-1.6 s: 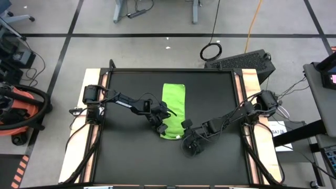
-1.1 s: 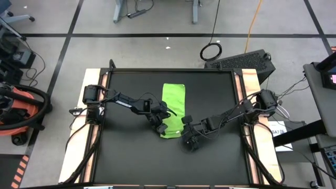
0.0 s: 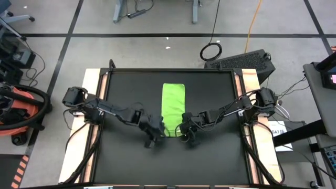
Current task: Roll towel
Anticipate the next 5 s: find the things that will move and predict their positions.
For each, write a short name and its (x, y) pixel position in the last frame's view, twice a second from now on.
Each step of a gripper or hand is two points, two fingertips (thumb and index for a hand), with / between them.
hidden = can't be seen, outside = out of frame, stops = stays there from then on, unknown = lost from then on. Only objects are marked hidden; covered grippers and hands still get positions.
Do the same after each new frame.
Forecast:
green towel: (173, 110) (173, 110) (173, 110) (173, 111) (174, 113) (174, 114) (174, 115) (174, 115) (174, 116) (175, 117) (175, 119)
right gripper: (183, 135)/(182, 132) (183, 135)/(182, 132) (184, 135)/(183, 132) (184, 135)/(183, 133) (185, 136)/(184, 134) (185, 138)/(184, 134) (185, 141)/(184, 135) stops
human hand: outside outside outside outside (110, 5)/(107, 7) (133, 11)/(131, 14) (179, 11)/(177, 15) (218, 4)/(215, 7) (236, 1)/(233, 4) outside outside

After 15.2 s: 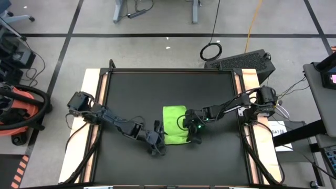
right gripper: (187, 141)/(186, 139) (186, 140)/(185, 137) (186, 140)/(185, 137) (188, 138)/(186, 133) (190, 137)/(186, 130) (190, 138)/(187, 130) (187, 138)/(184, 131) (186, 138)/(183, 132) (184, 138)/(183, 135) (184, 140)/(183, 138) (185, 142)/(184, 139)

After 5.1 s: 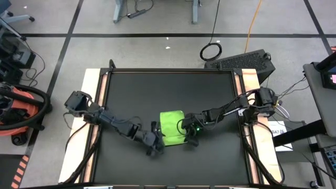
right gripper: (185, 142)/(184, 139) (185, 141)/(184, 138) (185, 141)/(184, 138) (185, 141)/(184, 138) (185, 141)/(184, 137) (186, 139)/(184, 130) (187, 139)/(184, 131) (187, 140)/(185, 132) (186, 140)/(184, 133) (185, 139)/(182, 133) (183, 138)/(181, 134)

